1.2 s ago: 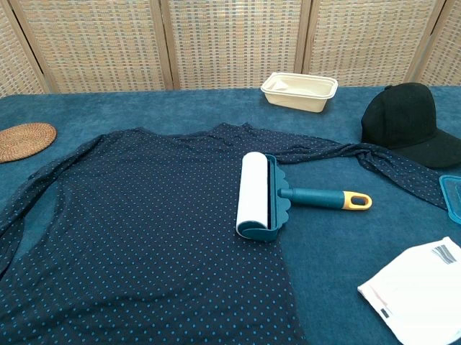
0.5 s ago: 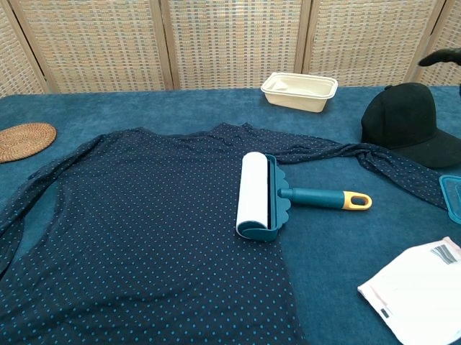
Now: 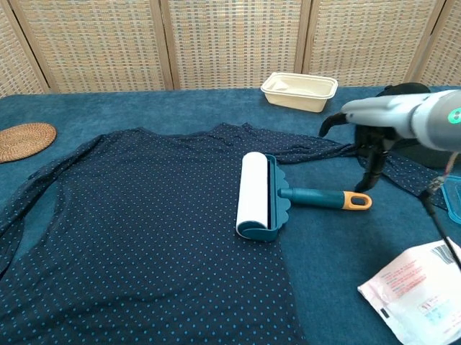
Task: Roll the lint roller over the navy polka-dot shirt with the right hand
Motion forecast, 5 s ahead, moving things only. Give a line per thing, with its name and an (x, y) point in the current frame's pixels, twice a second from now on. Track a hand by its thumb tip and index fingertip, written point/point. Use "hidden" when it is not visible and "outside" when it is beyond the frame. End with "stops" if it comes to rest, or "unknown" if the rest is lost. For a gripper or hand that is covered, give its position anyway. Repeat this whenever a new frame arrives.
teal lint roller: (281, 197) (281, 197) (281, 197) (281, 197) (276, 190) (256, 177) (218, 184) (227, 185) (276, 167) (276, 169) (242, 184)
right robot hand: (357, 190)/(321, 136) (324, 210)/(303, 175) (321, 213)/(308, 186) (314, 213)/(301, 190) (304, 203)/(296, 183) (285, 184)/(274, 165) (249, 183)/(233, 166) (255, 179)/(238, 164) (299, 162)/(284, 147) (297, 166)/(282, 151) (263, 176)/(248, 163)

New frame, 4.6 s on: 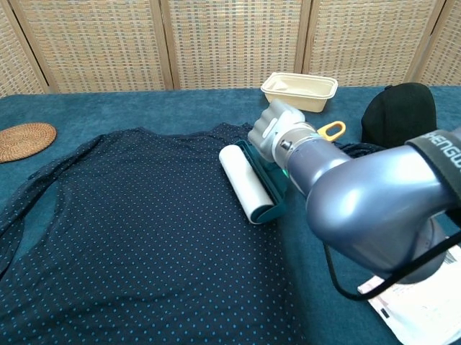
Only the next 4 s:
teal lint roller: (269, 172) (235, 186) (262, 173) (283, 161) (258, 172) (240, 179) (291, 150) (298, 159) (296, 166)
right robot hand: (290, 169)/(275, 154) (257, 178)/(241, 166) (281, 162)/(266, 152) (302, 149)/(287, 140) (278, 156)/(262, 148) (261, 157)/(243, 153) (309, 128)/(292, 124) (327, 136)/(289, 113) (366, 135)/(312, 82)

